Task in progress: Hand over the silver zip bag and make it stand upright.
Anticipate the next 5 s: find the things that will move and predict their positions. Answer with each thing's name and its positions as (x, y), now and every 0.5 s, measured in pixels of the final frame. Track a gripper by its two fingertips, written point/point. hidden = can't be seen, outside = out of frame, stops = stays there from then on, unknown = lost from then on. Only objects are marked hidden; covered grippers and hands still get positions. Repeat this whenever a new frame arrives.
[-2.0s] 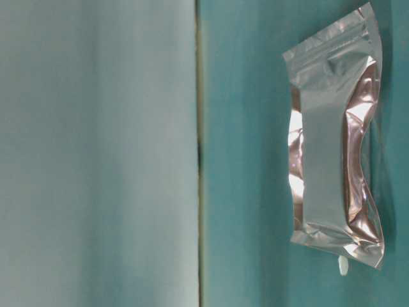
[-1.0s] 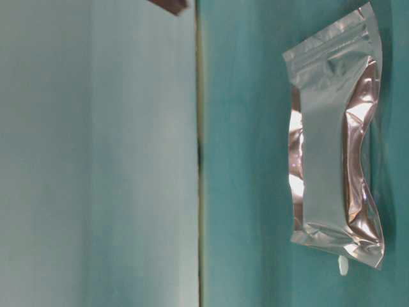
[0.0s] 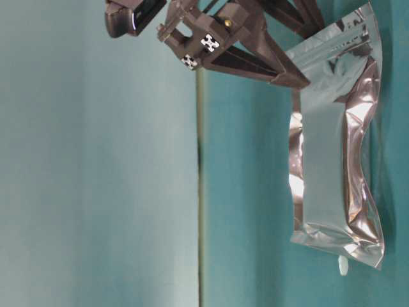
silver zip bag: (335, 142) (330, 147) (325, 152) (310, 151) (216, 118) (202, 119) (221, 127) (222, 140) (222, 143) (224, 147) (225, 149)
left gripper: (306, 84)/(331, 46) (301, 88)/(318, 62) (297, 92)/(306, 79) (272, 98)/(275, 94) (158, 115)/(159, 112) (141, 126)/(142, 124) (163, 138)/(163, 136) (165, 153)/(164, 151) (166, 157)/(165, 154) (171, 162)/(169, 160) (173, 165)/(172, 162)
right gripper: outside outside outside outside outside outside outside outside outside (155, 306)/(150, 304) (186, 270)/(176, 264)

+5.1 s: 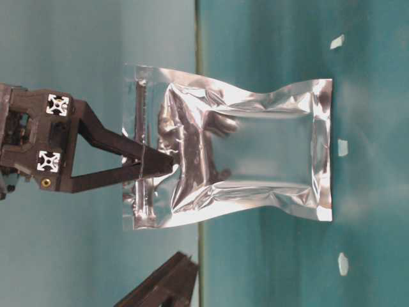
left gripper: (173, 165)/(172, 162) (177, 168)/(176, 166) (179, 168)/(178, 166) (179, 169)/(178, 167) (180, 170)/(178, 168) (174, 168)/(171, 164) (142, 154)/(139, 151) (111, 140)/(108, 137) (90, 117)/(86, 111) (81, 82)/(77, 67) (72, 47)/(69, 24)
right gripper: (194, 261)/(182, 254) (233, 213)/(211, 213) (268, 172)/(239, 179) (291, 147)/(264, 158) (287, 142)/(274, 147) (288, 142)/(276, 147) (287, 143)/(276, 148) stops

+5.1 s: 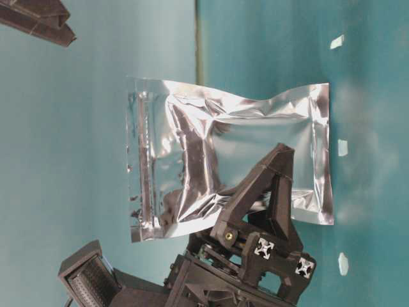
left gripper: (71, 42)/(68, 17) (71, 34)/(66, 11) (72, 27)/(64, 4) (75, 23)/(66, 2) (81, 22)/(71, 1) (87, 21)/(76, 1) (92, 20)/(82, 0) (95, 19)/(85, 0) (97, 19)/(88, 0) (100, 19)/(91, 0) (102, 19)/(94, 0)

